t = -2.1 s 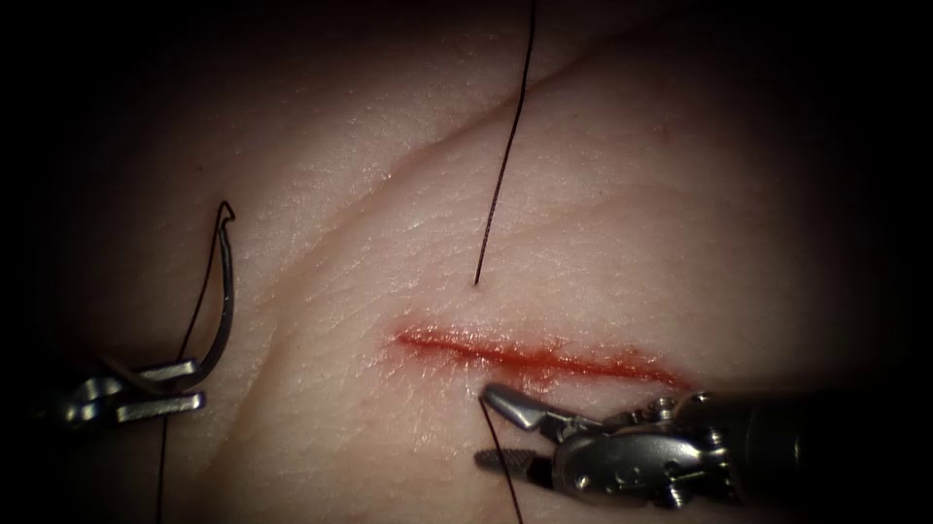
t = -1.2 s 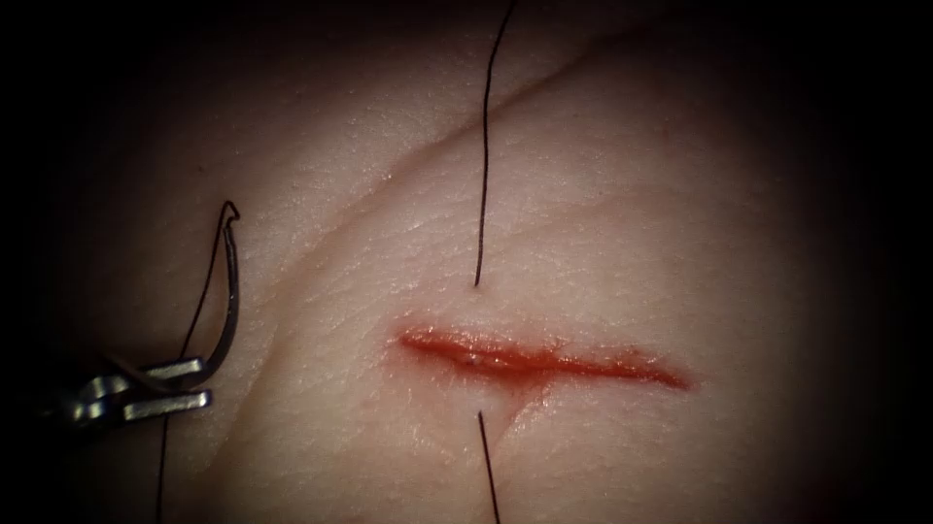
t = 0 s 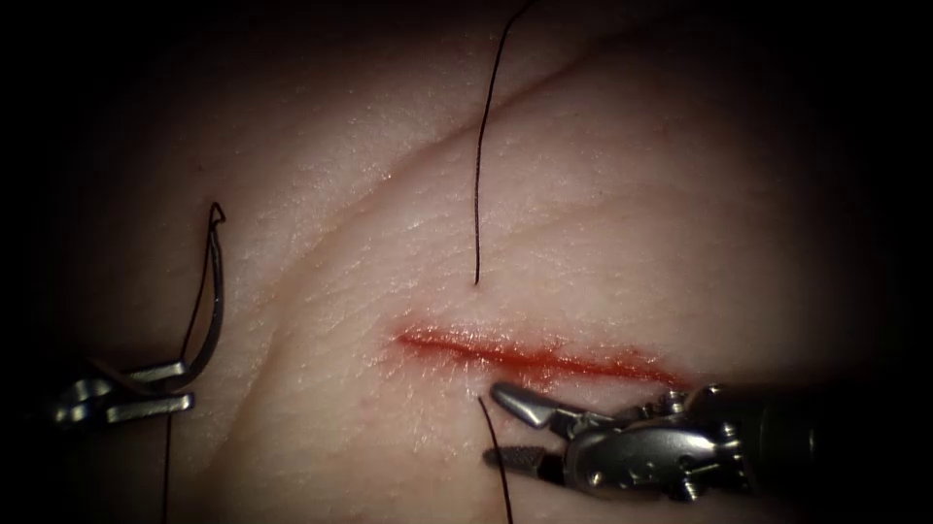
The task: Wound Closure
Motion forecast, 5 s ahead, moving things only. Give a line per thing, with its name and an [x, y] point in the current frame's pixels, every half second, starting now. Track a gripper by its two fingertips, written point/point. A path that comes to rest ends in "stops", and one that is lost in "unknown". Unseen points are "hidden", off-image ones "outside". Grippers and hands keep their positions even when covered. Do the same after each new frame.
curved suture needle: [189, 323] [197, 325] [201, 323] [199, 324] [196, 326] [197, 326] [199, 326] [206, 327] [208, 326] stops
black suture thread: [370, 288] [372, 288] [389, 284] [402, 281] [415, 278] [404, 281] [377, 290] [355, 325] [344, 349] [337, 355] [419, 369]
left gripper: [185, 367]/[194, 400] [195, 368]/[204, 402] [201, 364]/[210, 397] [199, 366]/[208, 400] [196, 368]/[205, 402] [197, 368]/[206, 403] [199, 368]/[208, 403] [206, 369]/[214, 403] [210, 369]/[218, 402] [212, 369]/[221, 403] [216, 372]/[226, 404]
right gripper: [491, 389]/[483, 456] [474, 413]/[474, 426] outside outside [520, 389]/[515, 457] [518, 415]/[515, 465] [515, 460]/[515, 479] outside outside outside [547, 277]/[515, 362]

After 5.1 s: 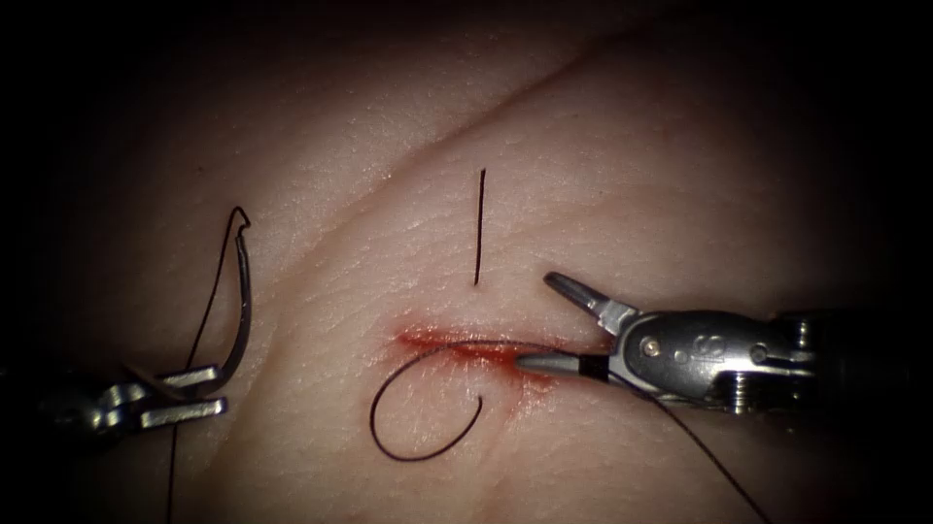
curved suture needle: [216, 330] [215, 330] [214, 330] [213, 330] [210, 330] [207, 331] [204, 332] [194, 310] [182, 255] [198, 170] [238, 147]
black suture thread: [440, 373] [441, 376] [441, 378] [442, 381] [441, 380] [440, 380] [440, 379] [434, 370] [421, 350] [412, 327] [411, 322]
left gripper: [217, 373]/[227, 405] [216, 373]/[226, 406] [215, 374]/[225, 407] [214, 374]/[223, 408] [211, 373]/[220, 407] [209, 373]/[218, 406] [204, 374]/[214, 407] [198, 350]/[210, 382] [197, 288]/[213, 317] [221, 196]/[238, 221] [253, 157]/[286, 206]
right gripper: [547, 277]/[515, 362] [558, 261]/[527, 344] [570, 246]/[540, 326] [582, 230]/[553, 307] [487, 219]/[476, 248] [471, 204]/[461, 237] [489, 185]/[466, 249] [476, 171]/[452, 231] [497, 154]/[471, 216] [552, 162]/[525, 228] [608, 183]/[583, 254]

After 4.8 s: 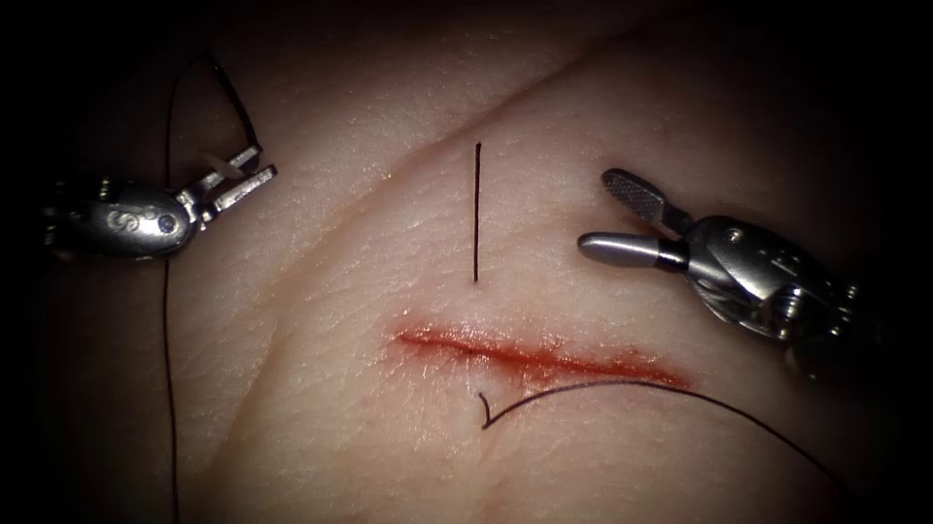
curved suture needle: [233, 125] [245, 179] stops
black suture thread: [411, 319] [411, 326] [411, 326] [411, 326] [411, 326] [411, 326] [412, 327] [412, 327] [401, 333] [373, 338] [347, 338]
left gripper: [258, 150]/[274, 170] [246, 169]/[303, 259] [128, 250]/[173, 380] [273, 280]/[318, 407] [417, 311]/[463, 433] [561, 341]/[608, 460] [597, 360]/[624, 435] [609, 366]/[622, 401] [574, 368]/[580, 392] [502, 395]/[504, 418] [462, 424]/[460, 443]
right gripper: [604, 175]/[577, 245] [615, 196]/[590, 269] [615, 215]/[592, 288] [654, 222]/[628, 297] [693, 229]/[664, 307] [732, 236]/[700, 316] [724, 238]/[691, 318] [718, 241]/[687, 321] [708, 247]/[678, 329] [615, 299]/[595, 387] [488, 356]/[479, 445]

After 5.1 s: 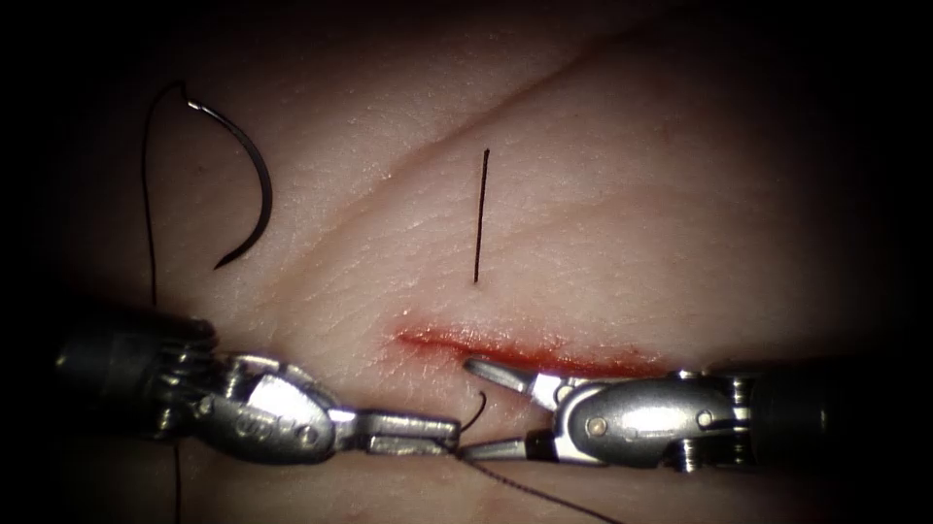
black suture thread: [343, 338] [324, 333] [322, 333] [327, 334] [367, 334] [400, 324] [412, 315] [413, 311] [414, 310] [416, 310] [384, 309]
left gripper: [459, 428]/[456, 447] [448, 454]/[443, 475] [453, 463]/[450, 483] [453, 461]/[442, 496] [476, 414]/[447, 520] [566, 368]/[576, 500] [618, 352]/[625, 465] [657, 360]/[649, 450] [700, 368]/[681, 438] [718, 404]/[713, 429] [633, 461]/[631, 477]
right gripper: [465, 364]/[458, 453] [415, 386]/[415, 475] [393, 401]/[396, 467] [402, 422]/[404, 436] [461, 363]/[460, 378] [498, 286]/[496, 301] [506, 246]/[503, 261] [506, 234]/[503, 249] [507, 227]/[504, 242] [505, 228]/[503, 243] [520, 236]/[517, 250]

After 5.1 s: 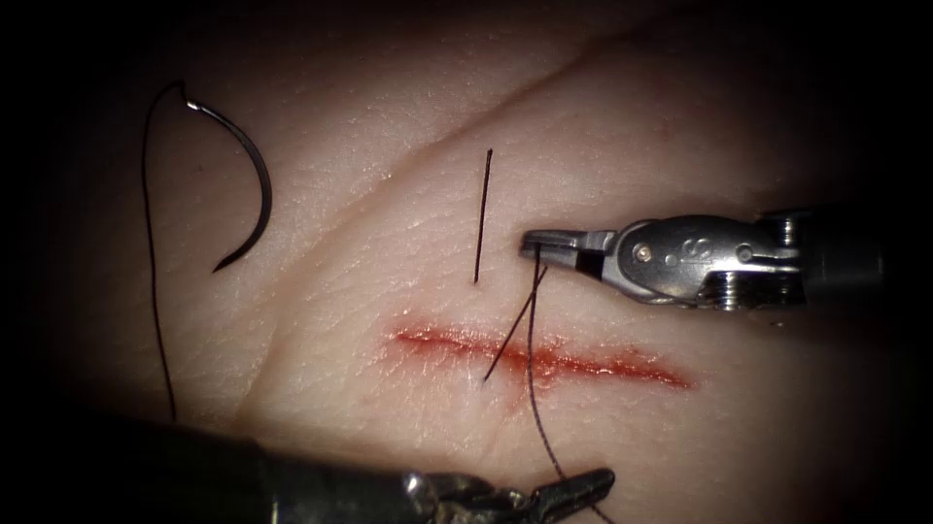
black suture thread: [376, 309] [340, 321] [333, 326] [337, 320] [344, 319] [344, 318] [347, 318] [352, 314] [359, 307] [366, 300] [369, 297]
left gripper: [611, 473]/[609, 489] [432, 477]/[430, 495] [354, 464]/[354, 484] [365, 439]/[365, 460] [386, 428]/[388, 450] [389, 419]/[390, 443] [396, 414]/[397, 437] [431, 406]/[429, 434] [483, 396]/[480, 432] [535, 387]/[530, 430] [557, 398]/[552, 435]
right gripper: [523, 237]/[520, 252] [515, 284]/[512, 299] [517, 307]/[511, 343] [533, 289]/[516, 374] [439, 259]/[436, 354] [370, 264]/[376, 350] [336, 284]/[340, 324] [332, 271]/[333, 288] [341, 232]/[342, 249] [349, 193]/[351, 211] [352, 178]/[353, 195]

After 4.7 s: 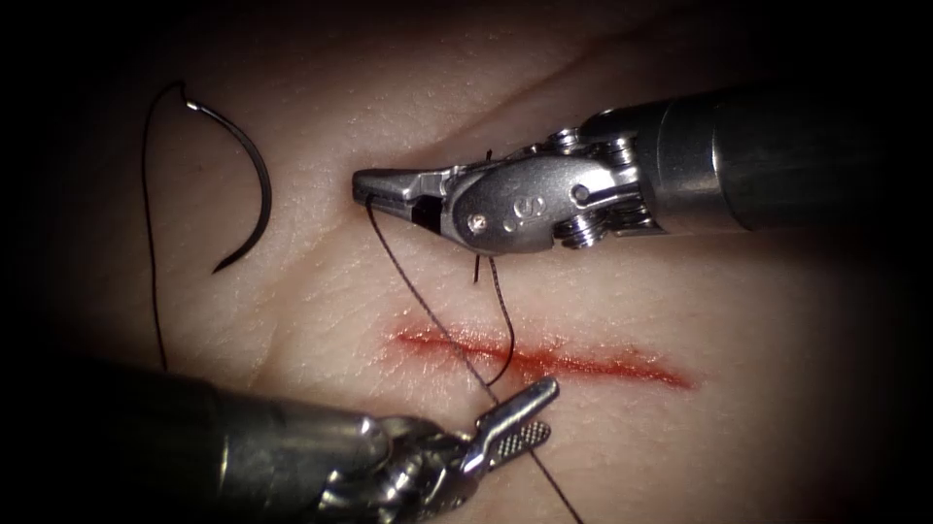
black suture thread: [369, 297] [369, 297] [366, 297] [337, 307] [325, 306] [313, 305] [302, 304] [311, 300] [330, 298] [355, 299] [369, 302]
left gripper: [555, 383]/[550, 429] [558, 408]/[554, 438] [550, 429]/[548, 444] [379, 466]/[379, 485] [343, 449]/[344, 468] [306, 433]/[308, 452] [270, 416]/[273, 435] [299, 413]/[301, 433] [338, 389]/[340, 409] [396, 361]/[398, 381] [449, 371]/[450, 391]
right gripper: [353, 178]/[354, 195] [351, 178]/[353, 195] [353, 178]/[354, 195] [410, 223]/[410, 240] [450, 212]/[446, 253] [491, 201]/[482, 266] [532, 191]/[518, 279] [469, 249]/[469, 263] [450, 243]/[450, 258] [404, 242]/[404, 258] [375, 242]/[375, 259]

